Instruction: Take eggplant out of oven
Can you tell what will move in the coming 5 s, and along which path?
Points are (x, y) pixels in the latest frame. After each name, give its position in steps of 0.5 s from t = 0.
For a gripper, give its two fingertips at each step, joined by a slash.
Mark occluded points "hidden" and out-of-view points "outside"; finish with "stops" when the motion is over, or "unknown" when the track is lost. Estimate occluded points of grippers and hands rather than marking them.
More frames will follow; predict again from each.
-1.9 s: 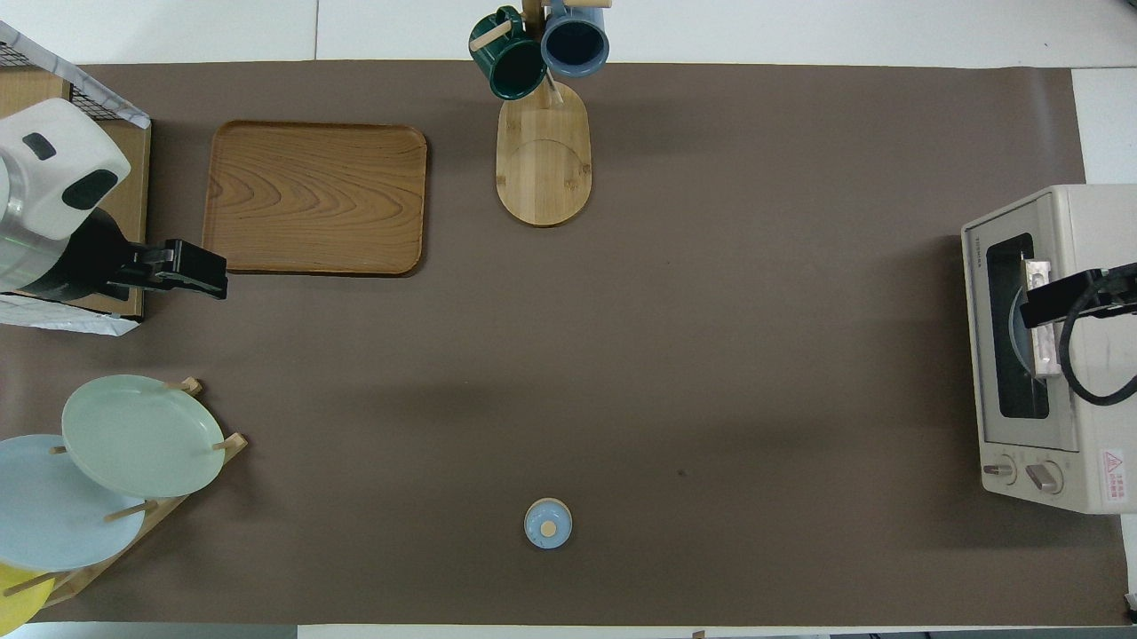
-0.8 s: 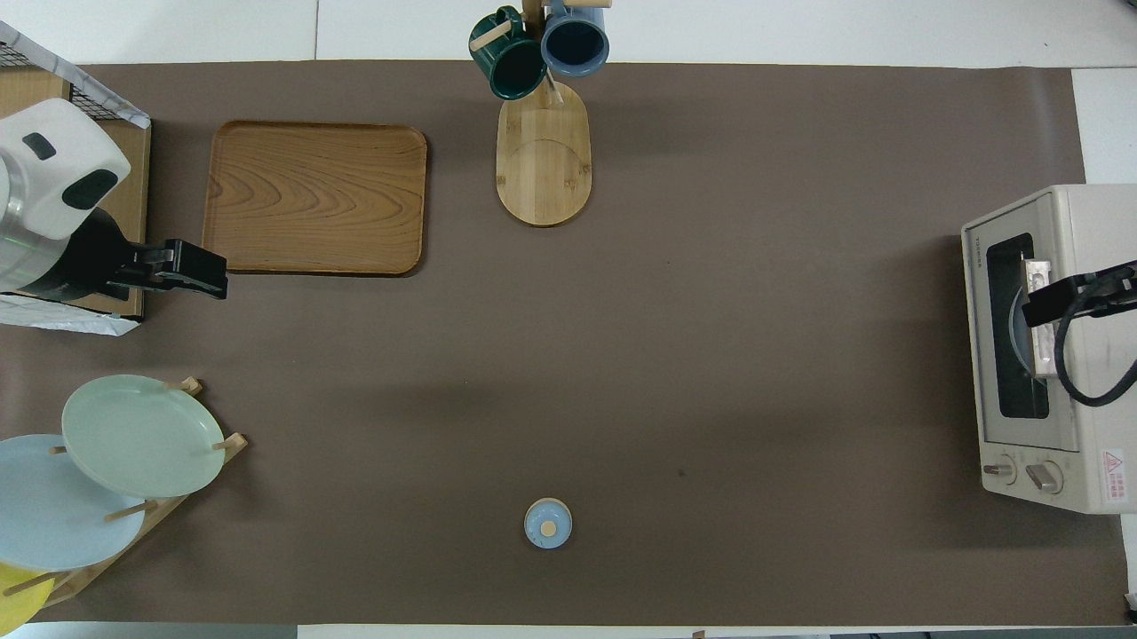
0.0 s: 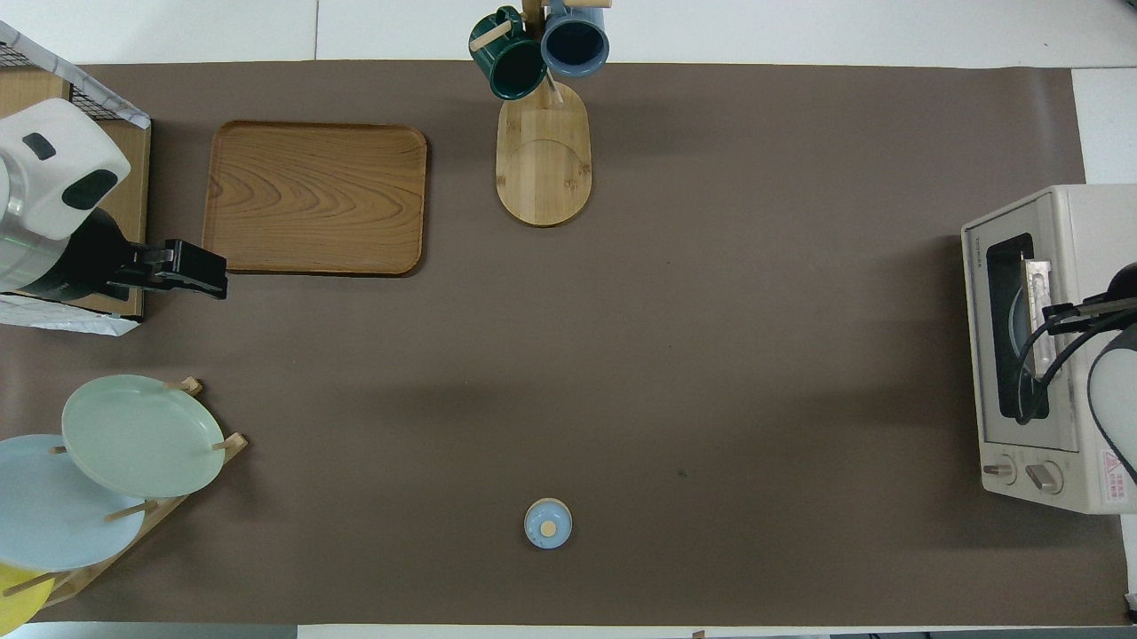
toaster oven door: (1020, 323) (1020, 323) (1012, 323) (987, 325) (948, 330) (929, 332) stops
light blue plate: (1059, 332) (1059, 332) hidden hidden hidden hidden (1059, 332) (1059, 332) hidden (1002, 323) (975, 318)
robot's right gripper: (1066, 321)/(1065, 321) (1050, 334)/(1049, 334) (1041, 331)/(1040, 331) (982, 323)/(982, 323) (886, 314)/(885, 314) (860, 317)/(859, 317) (852, 322)/(851, 322) (834, 330)/(833, 330) (911, 309)/(873, 314) (952, 316)/(910, 324) (926, 327)/(923, 327)

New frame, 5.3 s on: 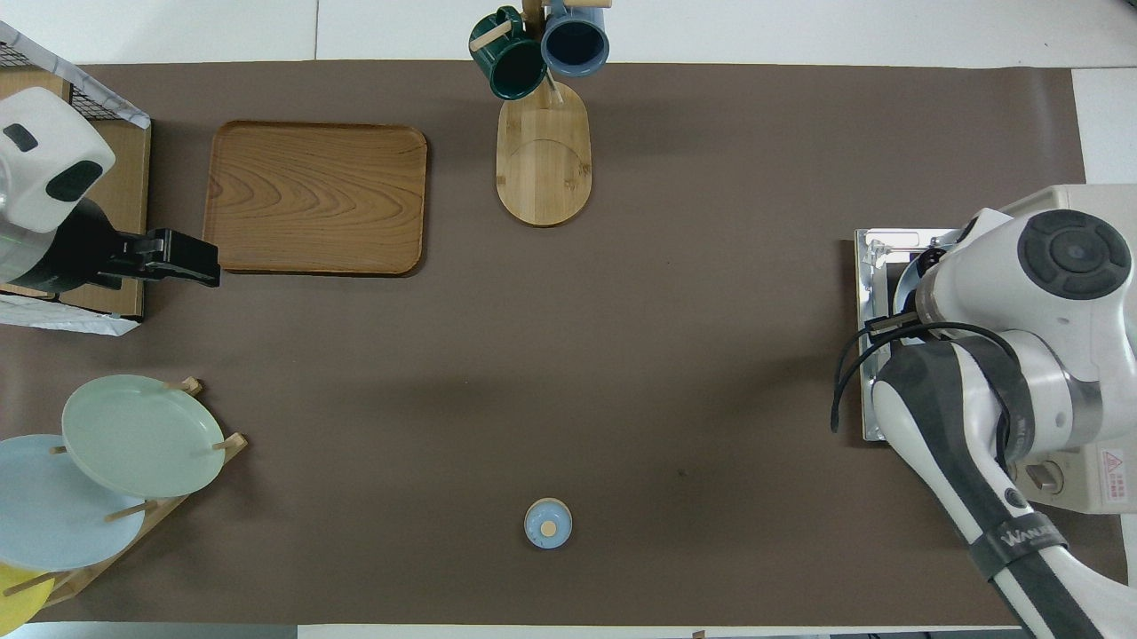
toaster oven door: (922, 334) (922, 334) (922, 334) (922, 334) (922, 334) (922, 334) (922, 334) (922, 334) (922, 334) (956, 330) (995, 325)
light blue plate: (956, 314) hidden (568, 366) (563, 368) stops
dark purple eggplant: hidden hidden (593, 366) (573, 367) (561, 367) (561, 367) (561, 367) (561, 367) (561, 367) (521, 331) (474, 289)
robot's left gripper: (209, 272)/(115, 276) (209, 271)/(116, 275) (221, 255)/(131, 259) (239, 238)/(153, 243) (270, 242)/(188, 245) (382, 246)/(306, 249) (539, 307)/(471, 304) (589, 349)/(526, 343) (592, 358)/(531, 353) (569, 352)/(546, 351) (492, 273)/(466, 276)
robot's right gripper: (901, 328)/(899, 329) (718, 337)/(717, 337) (523, 362)/(521, 362) (501, 357)/(488, 355) (602, 305)/(572, 308) (759, 316)/(754, 317) (819, 331)/(814, 332) (840, 328)/(834, 329) (849, 329)/(843, 330) (867, 325)/(861, 327) (1000, 311)/(993, 314)

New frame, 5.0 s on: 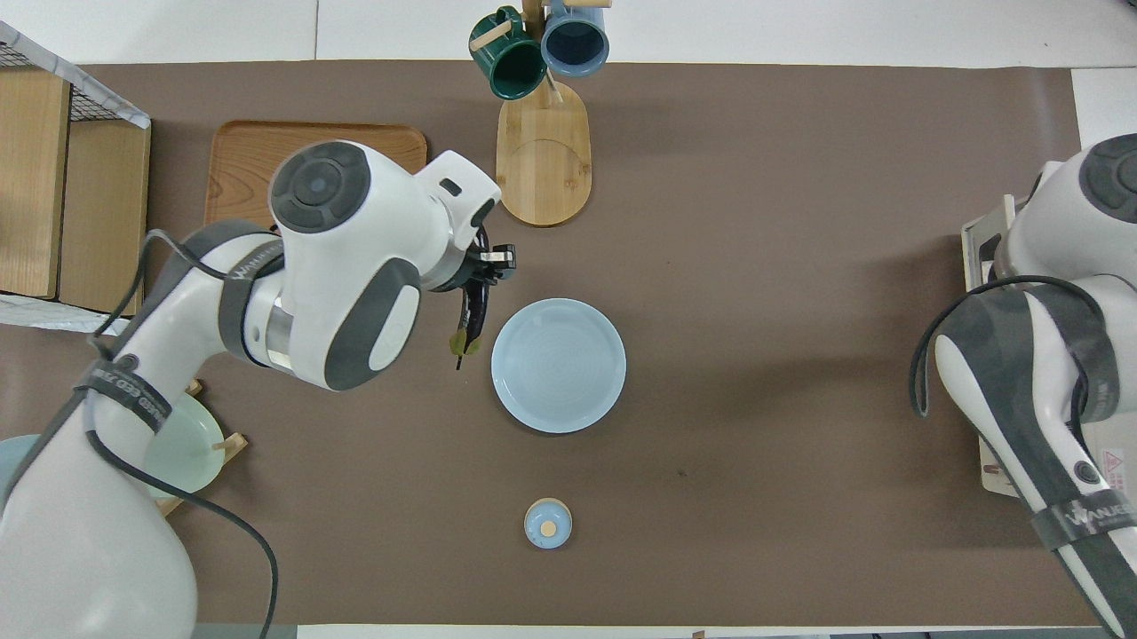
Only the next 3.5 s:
toaster oven door: (995, 325) (1018, 323) stops
dark purple eggplant: (474, 289) (321, 221) (325, 202) stops
robot's left gripper: (492, 273)/(466, 276) (334, 209)/(310, 212) (341, 194)/(319, 196) (343, 188)/(313, 190) (346, 174)/(284, 177) (277, 164)/(204, 170) (183, 243)/(91, 250) (172, 312)/(77, 319)
robot's right gripper: (1000, 311)/(993, 314) (1063, 314)/(1048, 320) (1107, 294)/(1042, 313) (1119, 301)/(1023, 321) (1120, 312)/(1024, 330) stops

